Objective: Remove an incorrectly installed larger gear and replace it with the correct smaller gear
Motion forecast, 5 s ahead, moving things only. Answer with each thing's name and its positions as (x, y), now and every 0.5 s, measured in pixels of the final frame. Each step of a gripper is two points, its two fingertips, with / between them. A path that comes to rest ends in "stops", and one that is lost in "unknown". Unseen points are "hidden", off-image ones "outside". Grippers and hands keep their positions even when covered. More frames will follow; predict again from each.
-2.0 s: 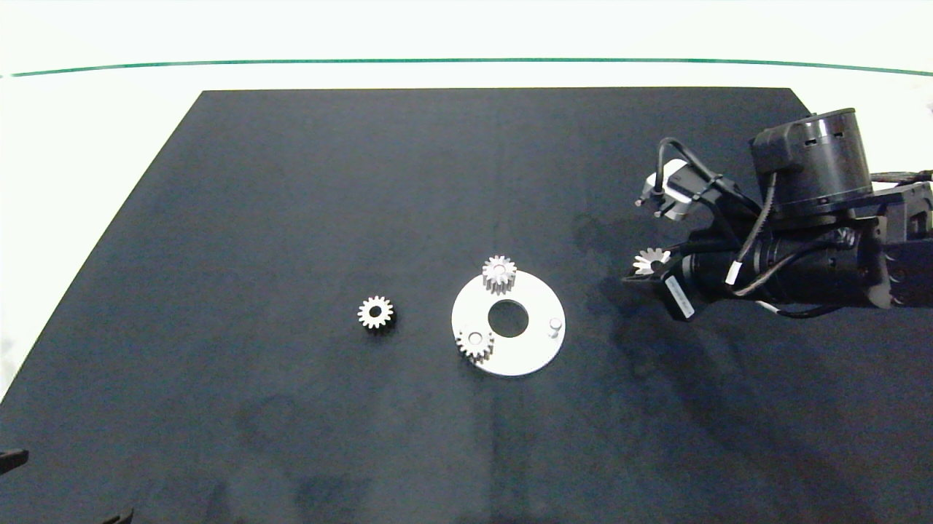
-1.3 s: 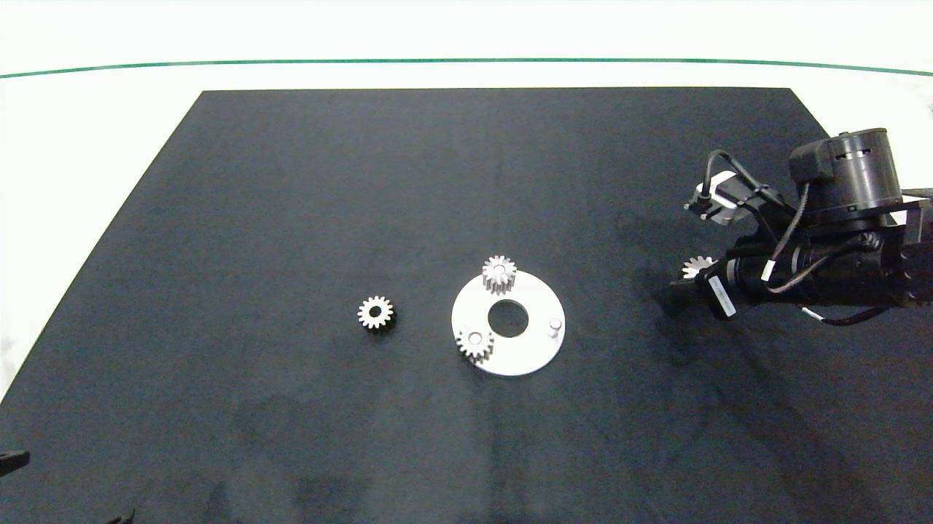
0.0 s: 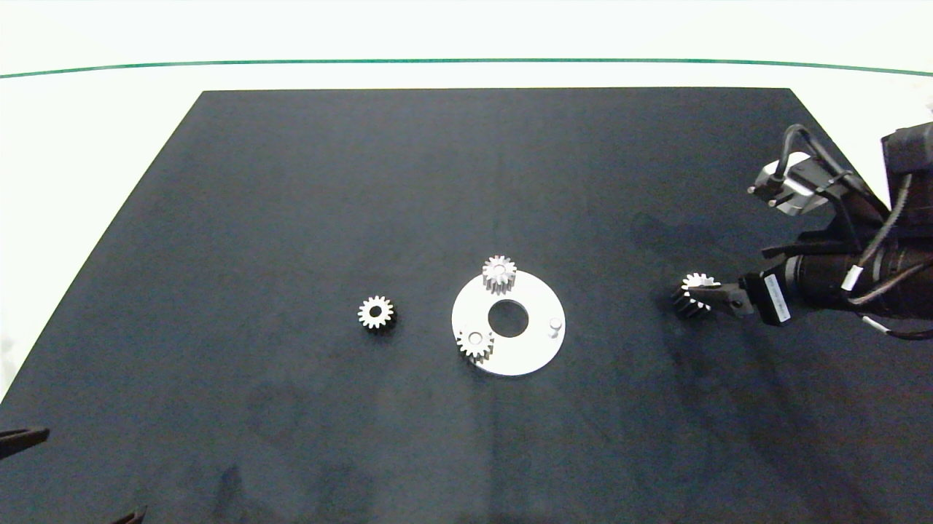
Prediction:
robot's left gripper: (39, 442)/(136, 517) (142, 379)/(217, 461) (247, 329)/(311, 399) (296, 309)/(356, 368) (320, 298)/(379, 352) (339, 292)/(395, 343) (350, 292)/(405, 340) (357, 291)/(404, 331) (361, 297)/(400, 329) (366, 300)/(396, 326) (376, 305)/(397, 323)
robot's right gripper: (698, 285)/(769, 248) (764, 251)/(855, 216) (831, 240)/outside (851, 241)/outside (853, 247)/outside (853, 247)/outside (852, 247)/outside stops

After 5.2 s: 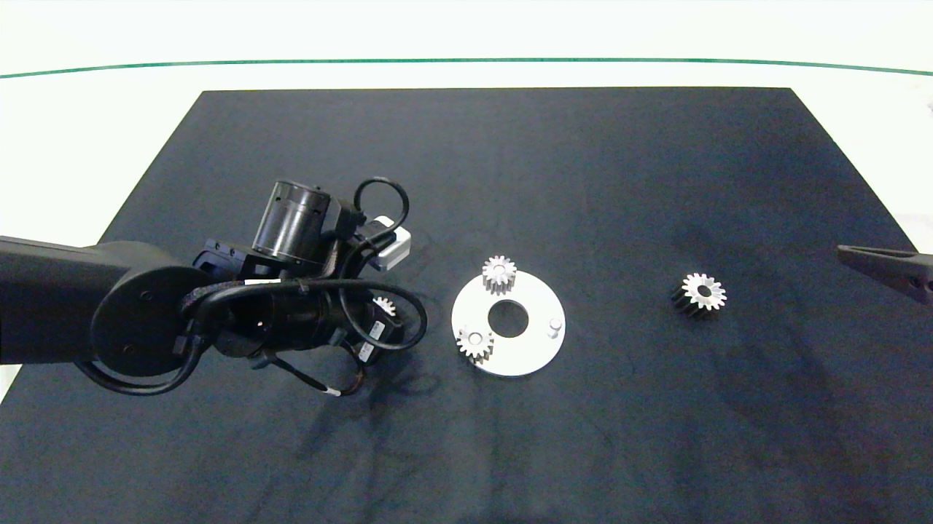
smaller silver gear: (379, 314) (379, 315) (374, 316) (364, 318) (379, 325) (417, 346) hidden hidden hidden hidden hidden
robot's left gripper: (378, 306)/(396, 322) (381, 310)/(392, 319) (375, 313)/(386, 322) (364, 310)/(375, 321) (385, 319)/(397, 332) (425, 333)/(436, 350) (467, 315)/(478, 331) (525, 316)/(537, 332) (543, 310)/(554, 325) (565, 313)/(576, 328) (567, 316)/(578, 330)
robot's right gripper: (847, 246)/outside (846, 247)/outside (842, 255)/outside (841, 256)/outside (841, 258)/outside (890, 244)/outside (929, 247)/outside (931, 259)/outside (924, 270)/outside (920, 281)/outside (916, 291)/outside

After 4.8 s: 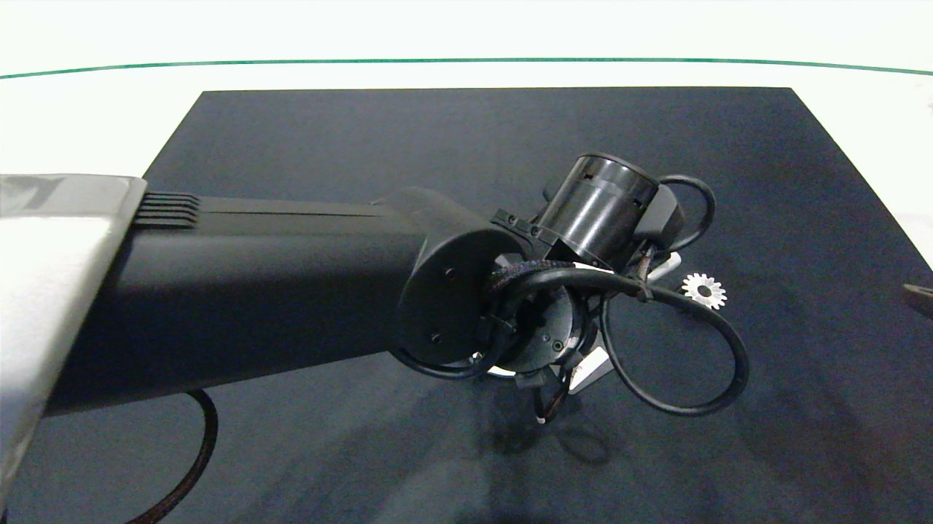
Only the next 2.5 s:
robot's left gripper: (567, 318)/(578, 333) (563, 314)/(573, 328) (560, 308)/(570, 322) (535, 284)/(587, 355) (526, 287)/(581, 363) (464, 227)/(535, 302)
robot's right gripper: (918, 287)/outside (916, 297)/outside (919, 299)/outside (921, 298)/outside (924, 296)/outside outside

